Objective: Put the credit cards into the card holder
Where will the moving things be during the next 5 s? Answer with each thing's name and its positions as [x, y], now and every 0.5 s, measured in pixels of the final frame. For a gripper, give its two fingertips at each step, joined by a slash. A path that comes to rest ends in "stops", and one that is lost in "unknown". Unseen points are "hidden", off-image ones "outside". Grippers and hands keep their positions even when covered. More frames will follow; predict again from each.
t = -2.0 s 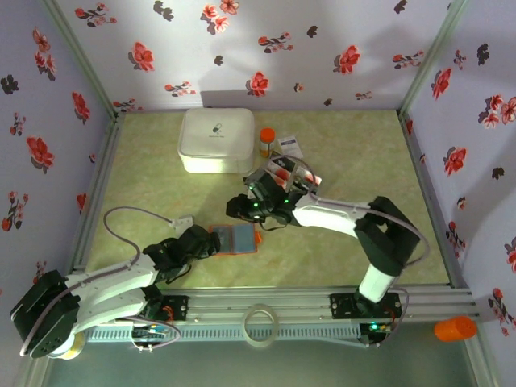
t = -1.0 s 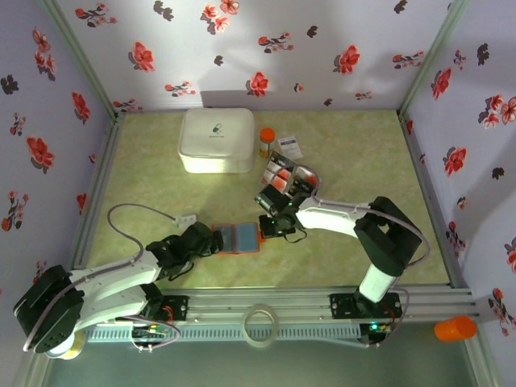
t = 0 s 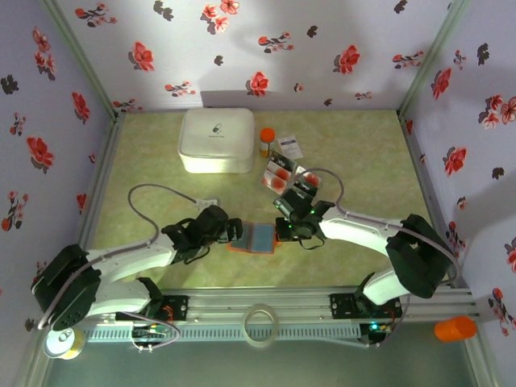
robot's left gripper: [209, 227]/[237, 224] [207, 235]/[235, 234] stops
robot's right gripper: [283, 233]/[283, 233] [280, 219]/[293, 219] [291, 188]/[321, 181] [292, 190]/[322, 180] [289, 204]/[301, 199] [293, 203]/[300, 200] [296, 203]/[301, 200] [292, 205]/[302, 199] [292, 204]/[301, 198] [293, 205]/[298, 202] [293, 202]/[294, 202]

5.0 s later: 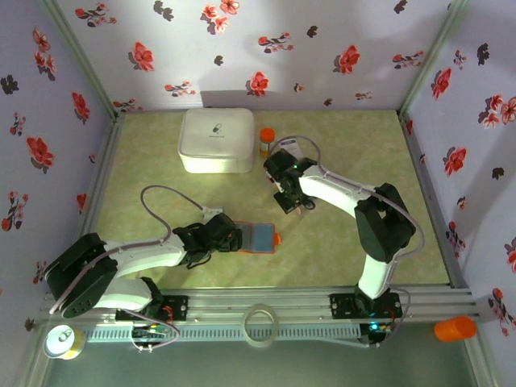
red and white credit card: [291, 204] [285, 198] [269, 214] [263, 220] [257, 222] [255, 226] [256, 228] [253, 230] [253, 232] [253, 236] [253, 239]
robot's right gripper: [293, 202]/[294, 202] [285, 193]/[286, 193] [273, 216]/[274, 216] [264, 222]/[265, 222] [262, 223]/[263, 223] [259, 227]/[259, 228] [260, 230]/[260, 230] [258, 232]/[258, 232] [258, 235]/[259, 235] [257, 238]/[258, 238] [259, 240]/[259, 240]

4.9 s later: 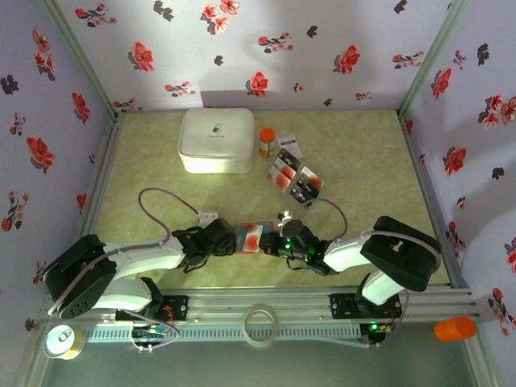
red and white credit card: [253, 239] [251, 240] [248, 241] [247, 241] [246, 240] [244, 240] [241, 240] [239, 239] stops
robot's right gripper: [259, 240]/[259, 240] [258, 242]/[258, 242] [253, 243]/[254, 243] [253, 243]/[254, 243] [253, 242]/[253, 242] [248, 241]/[250, 242] [253, 235]/[255, 235] [248, 238]/[248, 238] [241, 239]/[242, 239] [247, 236]/[248, 236] [247, 237]/[248, 237]

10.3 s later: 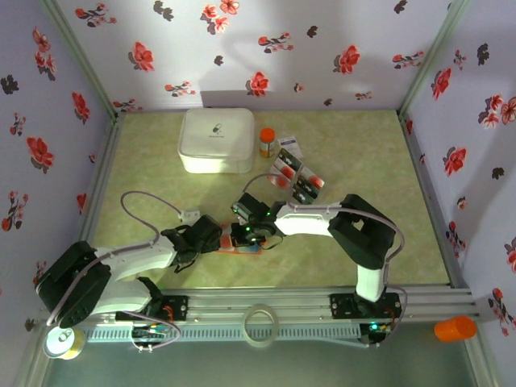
robot's left gripper: [184, 240]/[212, 236] [188, 235]/[216, 230] [191, 228]/[219, 223] [197, 228]/[226, 224] [212, 227]/[241, 226] [220, 233]/[248, 233] [220, 235]/[248, 234] [218, 239]/[246, 238] stops
robot's right gripper: [235, 243]/[235, 243] [246, 229]/[251, 228] [263, 236]/[272, 234] [275, 235]/[275, 234] [273, 228]/[278, 228] [267, 228]/[267, 228] [261, 231]/[261, 231] [254, 229]/[255, 229] [254, 229]/[255, 229] [252, 226]/[258, 227] [249, 227]/[256, 228]

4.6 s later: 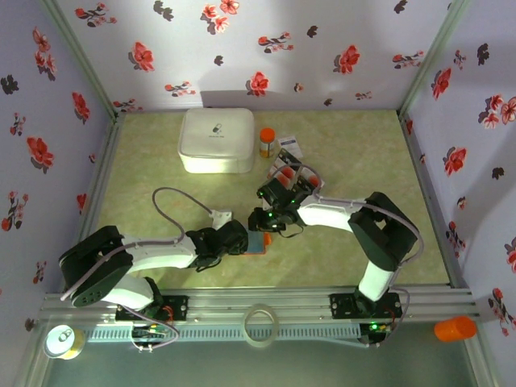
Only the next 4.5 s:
robot's left gripper: [221, 238]/[242, 238] [221, 238]/[243, 238] [218, 234]/[245, 233] [196, 225]/[223, 220] [188, 231]/[216, 225] [189, 236]/[217, 231] [193, 240]/[221, 235] stops
robot's right gripper: [252, 227]/[258, 227] [248, 227]/[255, 228] [243, 222]/[250, 223] [231, 227]/[238, 228] [223, 230]/[230, 232] [223, 228]/[230, 229] [226, 222]/[232, 223] [261, 202]/[268, 203] [302, 194]/[311, 193] [302, 193]/[310, 190]

